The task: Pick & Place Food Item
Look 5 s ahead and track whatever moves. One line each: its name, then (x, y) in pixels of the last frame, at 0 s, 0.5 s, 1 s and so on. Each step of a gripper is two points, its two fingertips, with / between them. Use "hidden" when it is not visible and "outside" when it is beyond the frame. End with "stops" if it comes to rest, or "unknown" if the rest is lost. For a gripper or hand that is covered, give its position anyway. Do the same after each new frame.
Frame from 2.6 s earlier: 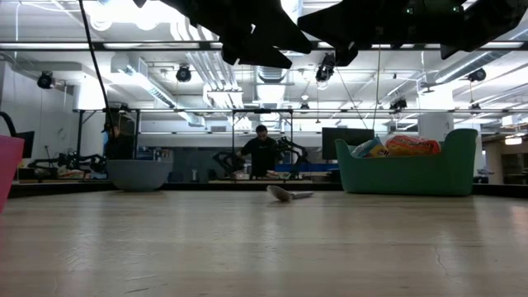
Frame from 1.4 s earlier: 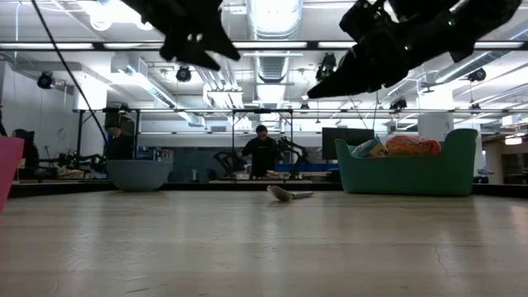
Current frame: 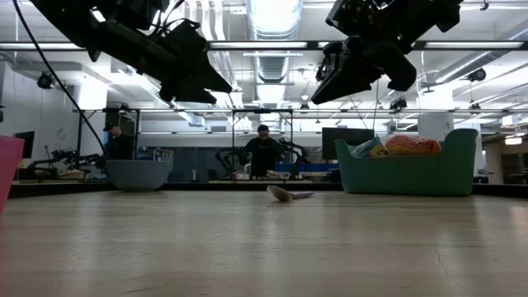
robot's left gripper: (217, 100)/(231, 91) (216, 103)/(229, 94) (214, 107)/(227, 99) (213, 109)/(226, 101) (213, 109)/(226, 101) (213, 109)/(226, 101) (213, 109)/(226, 101) (213, 109)/(226, 101) (212, 110)/(225, 103) (210, 114)/(222, 108) (210, 114)/(222, 108)
robot's right gripper: (313, 102)/(312, 101) (312, 123)/(311, 123) (284, 147)/(284, 147) (283, 157)/(283, 157) (279, 154)/(277, 156) (295, 172)/(281, 168) (285, 174)/(275, 169) (274, 160)/(282, 154) (269, 168)/(281, 157) (261, 191)/(274, 175) (272, 202)/(285, 186)

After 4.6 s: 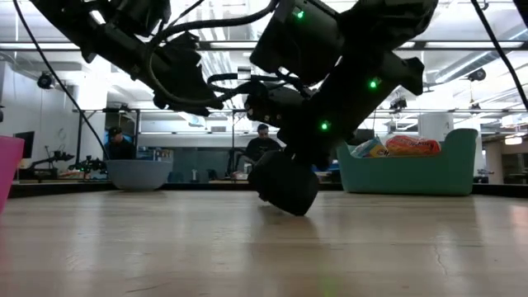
metal spoon: hidden (288, 195) (288, 195) (288, 195) (288, 195) (288, 193) (287, 184) (285, 155) (297, 114) (352, 81) (411, 59)
robot's right gripper: (262, 197)/(274, 180) (273, 202)/(285, 186) (268, 206)/(281, 192) (269, 206)/(273, 201) (271, 202)/(272, 201) (270, 201)/(271, 200) (269, 178)/(269, 177) (271, 143)/(271, 142) (283, 87)/(284, 87) (333, 36)/(334, 37) outside

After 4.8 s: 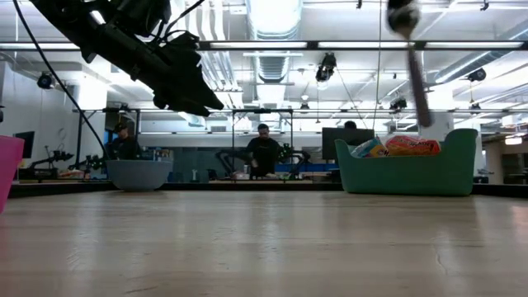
robot's right gripper: (389, 13)/(389, 14) outside outside outside outside outside outside outside outside outside outside

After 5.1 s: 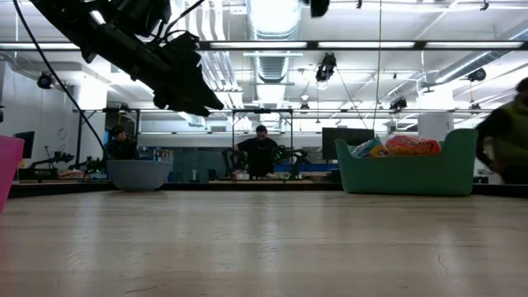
robot's left gripper: (210, 114)/(222, 108) (210, 114)/(222, 108) (210, 114)/(222, 108) (210, 114)/(222, 108) (210, 114)/(222, 108) (210, 114)/(222, 108) (212, 110)/(224, 104) (210, 107)/(221, 95) (168, 113)/(170, 96) (156, 98)/(150, 80) (146, 90)/(136, 74)
robot's right gripper: outside (271, 34)/(271, 38) (339, 24)/(337, 28) (389, 54)/(385, 58) (412, 50)/(408, 55) (411, 66)/(407, 70) (410, 73)/(406, 77) stops

